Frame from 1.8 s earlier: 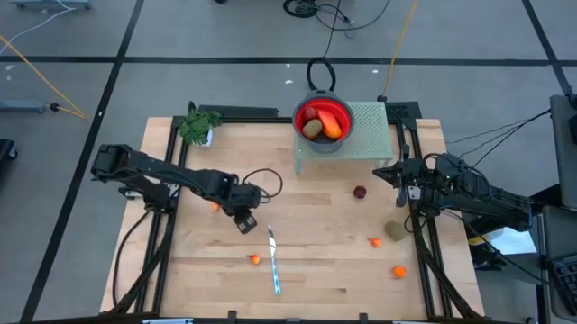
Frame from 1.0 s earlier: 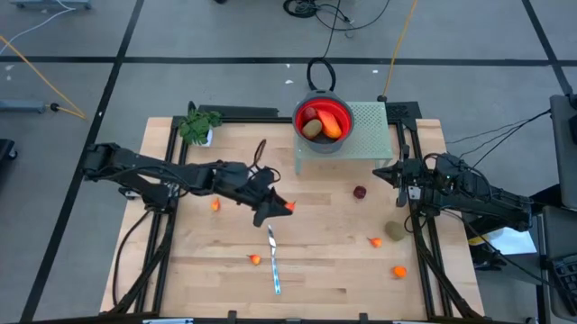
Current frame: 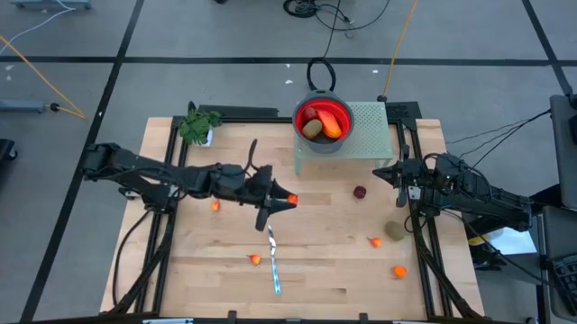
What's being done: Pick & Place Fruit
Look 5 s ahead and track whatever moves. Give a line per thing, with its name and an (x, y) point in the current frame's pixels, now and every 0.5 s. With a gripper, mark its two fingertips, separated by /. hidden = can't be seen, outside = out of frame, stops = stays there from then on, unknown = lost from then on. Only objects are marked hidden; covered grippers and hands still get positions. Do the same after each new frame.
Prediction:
small orange radish: (292, 199) (290, 187) (291, 181) (292, 169) (294, 162) (297, 155) (315, 131) (323, 119) (323, 122) (323, 128) (323, 135)
robot's left gripper: (296, 198)/(296, 205) (294, 183)/(295, 191) (294, 175)/(296, 183) (295, 165)/(298, 173) (298, 158)/(299, 164) (297, 152)/(298, 158) (319, 126)/(322, 133) (323, 113)/(327, 118) (316, 118)/(320, 123) (314, 120)/(318, 125) (311, 121)/(317, 129)

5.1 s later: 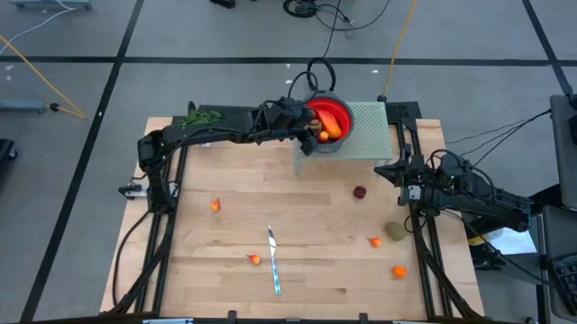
robot's left gripper: (311, 120)/(318, 129) (313, 116)/(320, 126) (313, 117)/(318, 126) (315, 151)/(316, 152) (311, 183)/(311, 183) (305, 195)/(305, 195) (276, 198)/(276, 198) (264, 211)/(264, 211) (247, 212)/(247, 212) (225, 197)/(226, 197) (212, 193)/(213, 194)

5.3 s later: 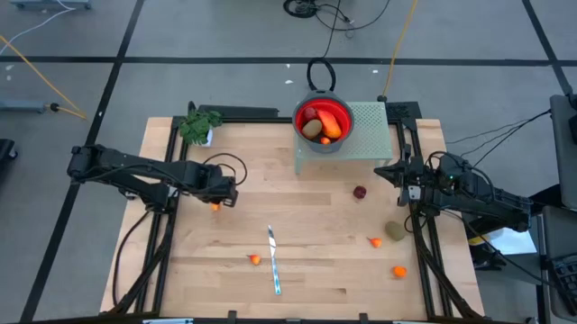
small orange radish: (215, 205) (215, 205) (214, 205) (214, 205) (214, 205) (212, 204) (210, 204) hidden hidden hidden (269, 197)
robot's left gripper: (215, 197)/(216, 197) (209, 194)/(220, 197) (207, 194)/(222, 198) (206, 201)/(221, 204) (208, 203)/(222, 205) (209, 203)/(220, 205) (212, 205)/(217, 206) (217, 198)/(222, 200) (221, 192)/(226, 194) (241, 193)/(245, 196) (274, 195)/(276, 199)

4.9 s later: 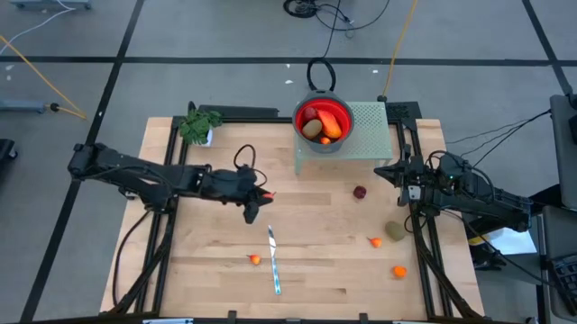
small orange radish: (268, 197) (275, 196) (274, 185) (274, 179) (274, 182) (274, 172) (277, 151) (283, 131) (292, 118) (305, 119) (308, 125)
robot's left gripper: (271, 194)/(273, 199) (279, 194)/(280, 199) (278, 182)/(281, 185) (276, 175)/(278, 174) (277, 177)/(279, 177) (277, 170)/(280, 174) (276, 142)/(279, 147) (278, 122)/(282, 127) (296, 111)/(300, 117) (308, 114)/(311, 119) (309, 124)/(312, 129)

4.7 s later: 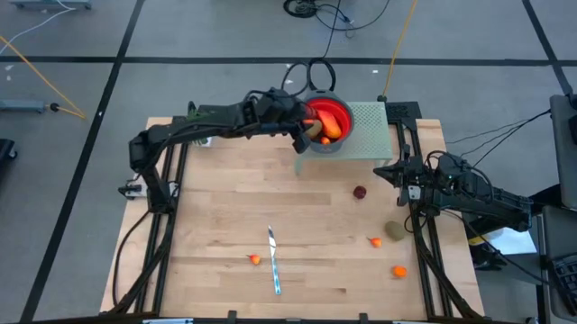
robot's left gripper: (308, 119)/(312, 124) (309, 125)/(312, 129) (305, 122)/(310, 128) (302, 113)/(309, 124) (291, 136)/(299, 148) (286, 162)/(293, 175) (288, 182)/(295, 194) (311, 171)/(316, 185) (311, 169)/(315, 183) (302, 170)/(306, 184) (291, 184)/(294, 198)
robot's right gripper: (373, 171)/(373, 171) (373, 171)/(373, 171) (373, 171)/(373, 171) (373, 171)/(373, 171) (373, 171)/(373, 171) (373, 173)/(373, 173) (372, 175)/(372, 175) (373, 177)/(373, 177) (373, 187)/(373, 187) (364, 188)/(364, 188) (358, 191)/(358, 191)

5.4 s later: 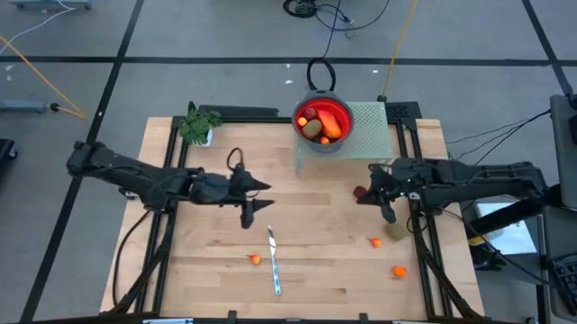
robot's left gripper: (271, 187)/(275, 200) (253, 187)/(254, 201) (237, 190)/(236, 203) (233, 187)/(232, 200) stops
robot's right gripper: (357, 203)/(357, 203) (364, 210)/(364, 210) (382, 221)/(382, 221) (398, 228)/(398, 228) (399, 229)/(405, 225) (394, 229)/(405, 221) (388, 228)/(401, 219) (385, 231)/(402, 216) (391, 232)/(407, 216) (389, 235)/(405, 221) (387, 236)/(404, 224)

